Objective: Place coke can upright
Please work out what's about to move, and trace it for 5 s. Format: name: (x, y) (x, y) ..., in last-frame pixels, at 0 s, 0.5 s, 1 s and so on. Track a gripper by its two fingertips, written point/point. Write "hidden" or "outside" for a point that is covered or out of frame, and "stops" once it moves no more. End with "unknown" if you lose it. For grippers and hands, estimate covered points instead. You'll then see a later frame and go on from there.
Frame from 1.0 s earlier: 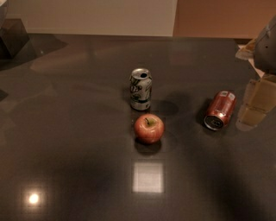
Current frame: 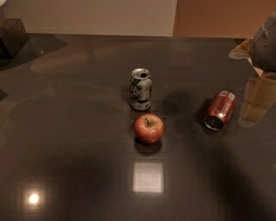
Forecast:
red coke can: (220, 110) (220, 110) (220, 110) (220, 110) (220, 110) (220, 110) (221, 110) (221, 110) (222, 110) (223, 108) (225, 107)
robot gripper: (229, 55)/(244, 126) (219, 61)/(248, 124) (208, 66)/(251, 123) (200, 73)/(254, 124) (197, 84)/(255, 129) (195, 94)/(257, 134) (196, 103)/(249, 133) (200, 111)/(236, 130) (202, 113)/(232, 127) (203, 110)/(231, 127) (205, 105)/(234, 126)

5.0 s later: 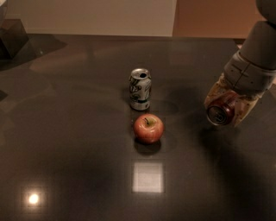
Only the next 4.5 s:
red coke can: (225, 107) (218, 110) (211, 115) (206, 120) (204, 126) (202, 131) (201, 134) (202, 135) stops
robot gripper: (205, 105)/(234, 126) (199, 102)/(221, 127) (192, 101)/(208, 130) (190, 102)/(203, 134) (189, 106)/(200, 138) (187, 112)/(200, 143) (185, 118)/(201, 145) (187, 119)/(202, 146) (188, 120)/(203, 146) (185, 110)/(212, 155)

